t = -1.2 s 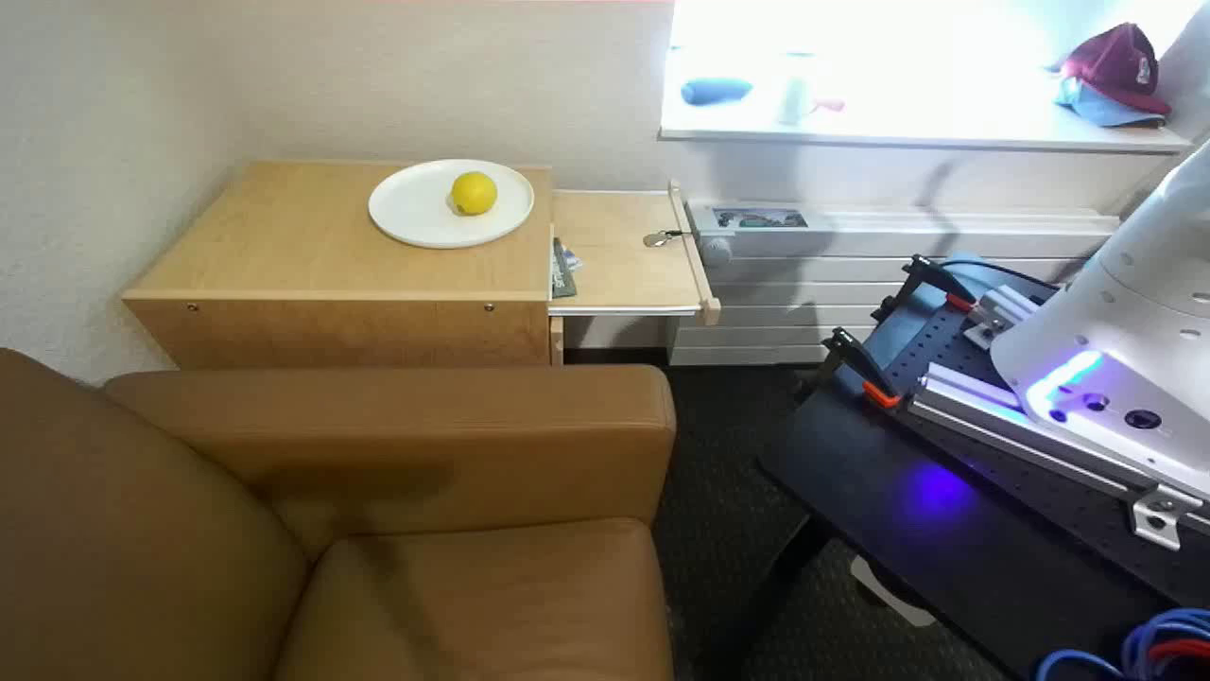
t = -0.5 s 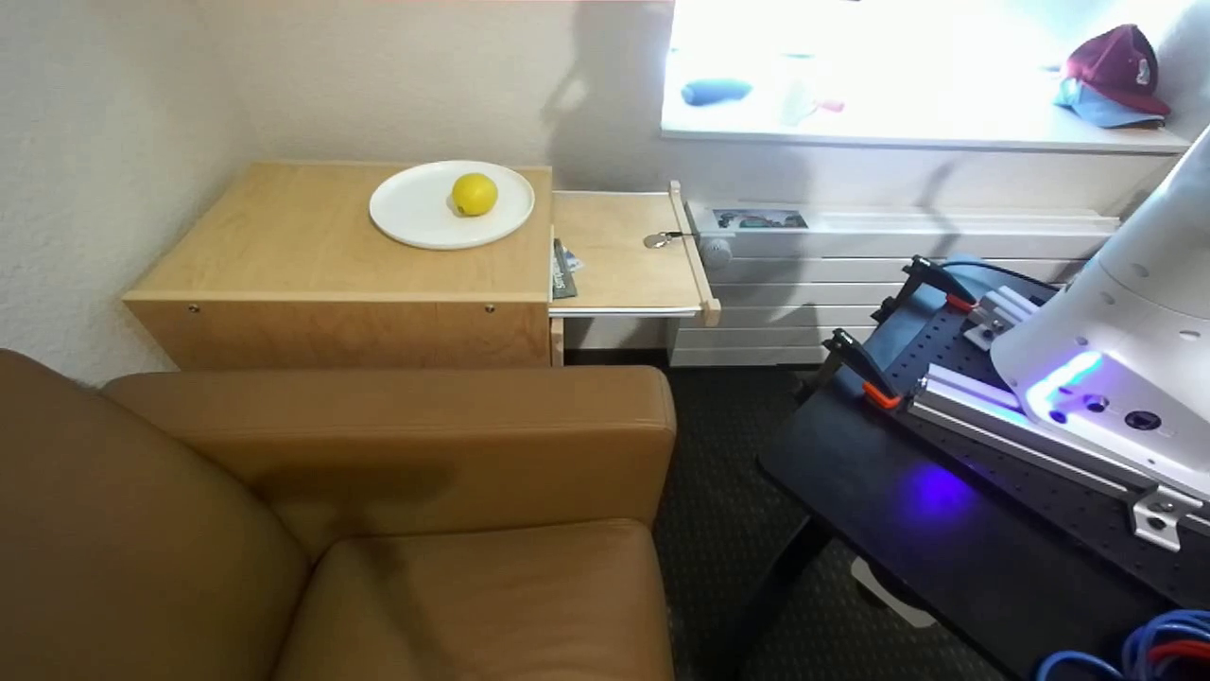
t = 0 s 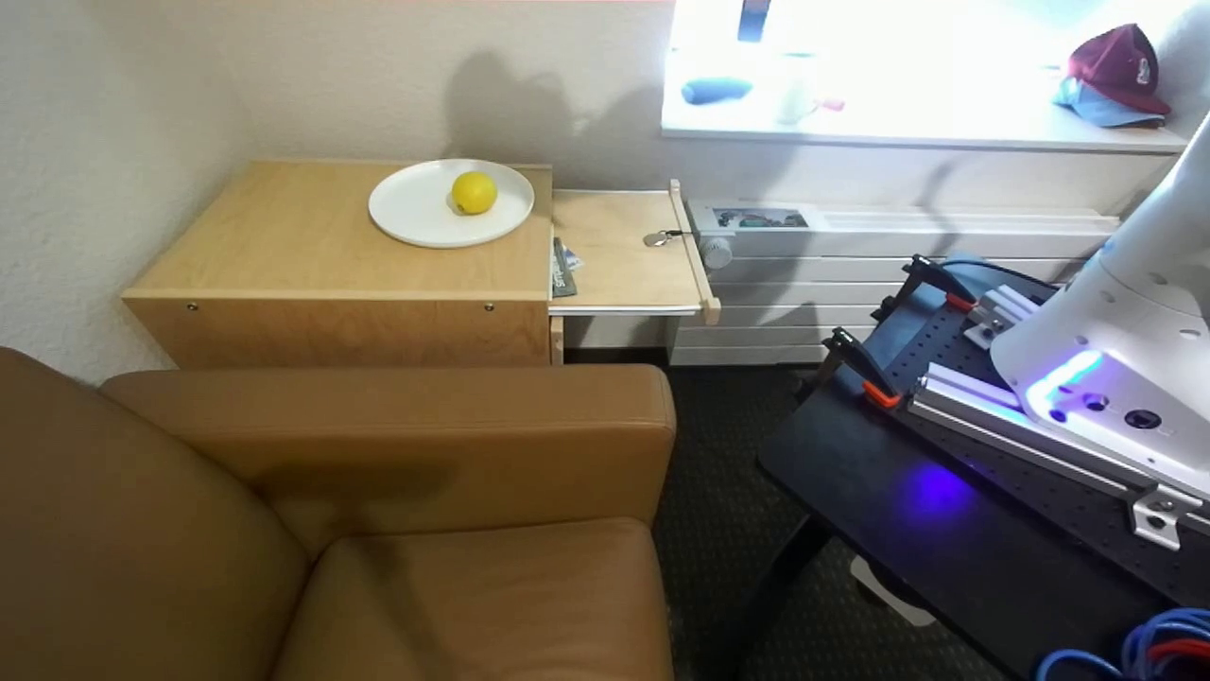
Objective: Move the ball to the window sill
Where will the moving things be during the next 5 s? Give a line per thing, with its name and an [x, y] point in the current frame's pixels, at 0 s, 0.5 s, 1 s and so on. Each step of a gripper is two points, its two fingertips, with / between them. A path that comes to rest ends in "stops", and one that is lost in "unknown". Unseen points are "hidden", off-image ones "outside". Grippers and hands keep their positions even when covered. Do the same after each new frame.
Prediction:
yellow ball: [475, 193] [475, 193] [475, 193] [475, 193] [475, 193] [475, 193] [475, 193] [475, 193] [475, 193] [474, 191] [467, 167]
gripper: outside/[746, 36] [705, 80]/[684, 109] [590, 115]/[542, 123] [579, 112]/[530, 130] [513, 160]/[451, 162] [494, 151]/[429, 146] [489, 168]/[431, 153] [490, 178]/[440, 159] [502, 200]/[455, 181] [495, 201]/[459, 187] [490, 197]/[456, 182]

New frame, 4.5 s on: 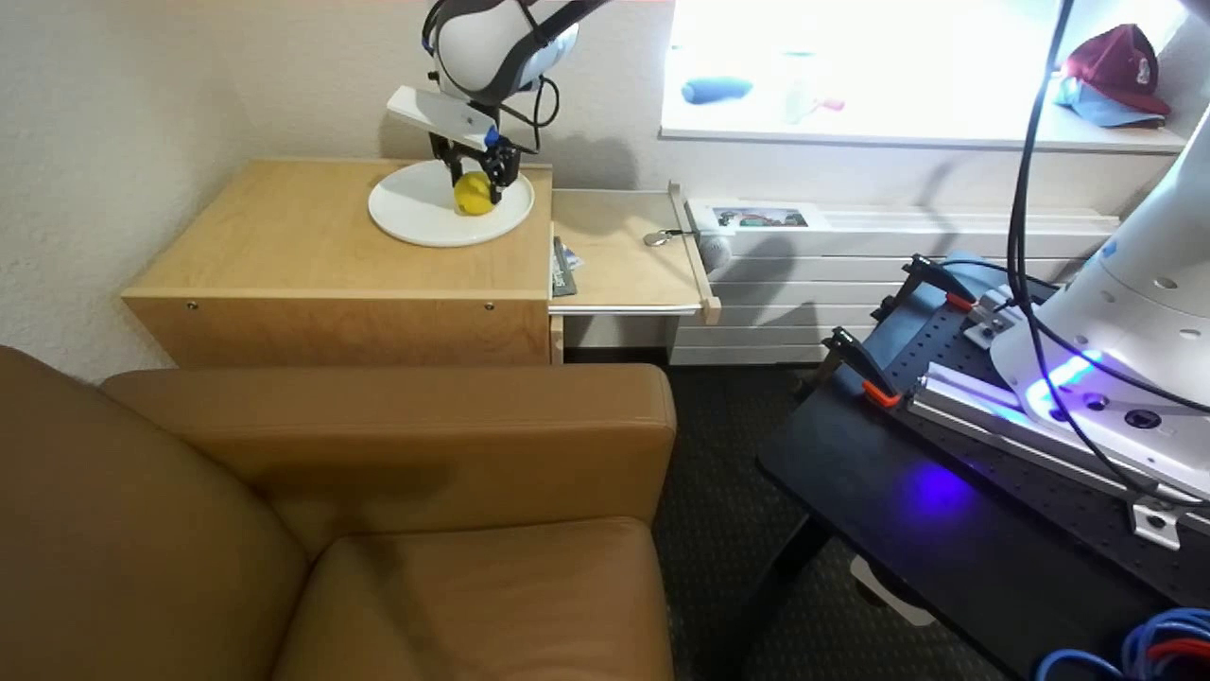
yellow ball: [475, 193] [467, 169] [474, 141] [572, 92] [675, 56] [790, 57] [802, 79] [727, 78] [725, 78] [727, 77] [719, 90]
gripper: [495, 201]/[459, 187] [490, 198]/[457, 183] [486, 145]/[449, 130] [574, 82]/[534, 76] [693, 54]/[655, 52] [813, 60]/[774, 56] [812, 93]/[785, 78] [730, 90]/[713, 71] [730, 99]/[715, 81] [735, 79]/[731, 64] [717, 105]/[719, 90]

